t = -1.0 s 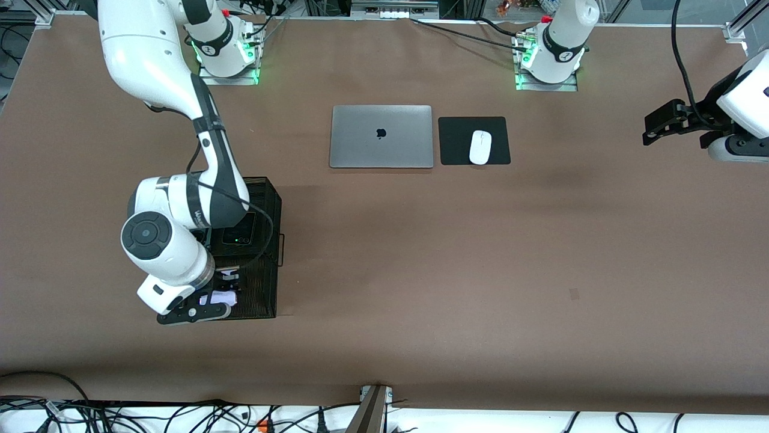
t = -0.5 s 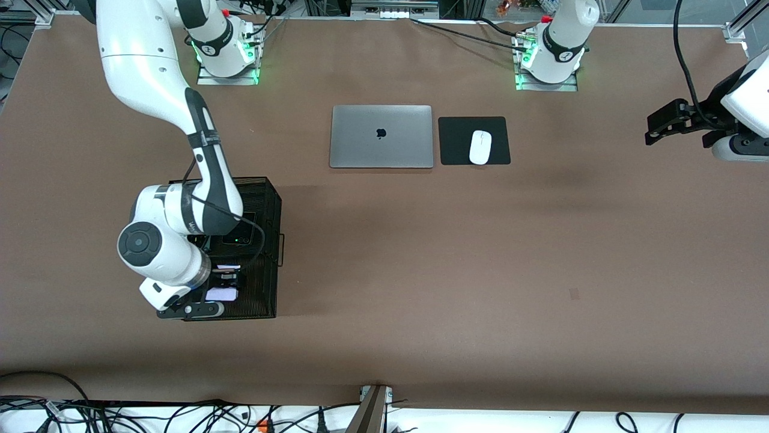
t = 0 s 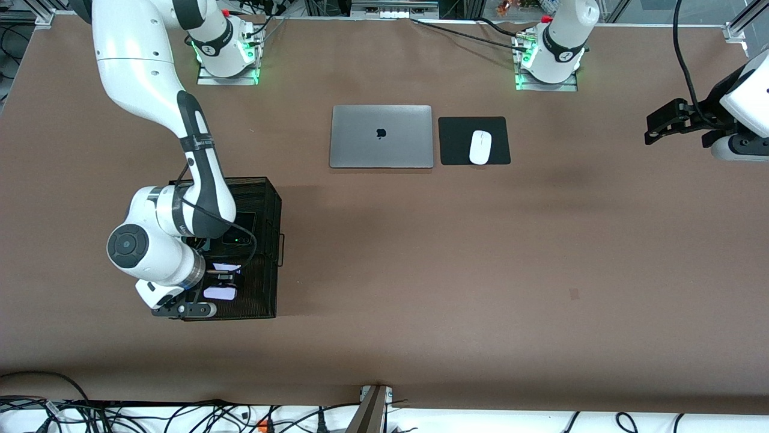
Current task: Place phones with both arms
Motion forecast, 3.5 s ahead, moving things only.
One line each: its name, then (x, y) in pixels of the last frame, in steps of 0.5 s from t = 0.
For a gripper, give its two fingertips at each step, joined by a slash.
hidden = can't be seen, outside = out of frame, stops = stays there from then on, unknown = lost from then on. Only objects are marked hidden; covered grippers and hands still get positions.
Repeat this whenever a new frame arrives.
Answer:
robot's right gripper: (208, 286)/(238, 286) (201, 283)/(235, 283) (162, 260)/(201, 260) (133, 245)/(175, 247) (110, 236)/(154, 238) (107, 228)/(151, 232) (84, 192)/(129, 197) (109, 200)/(151, 204)

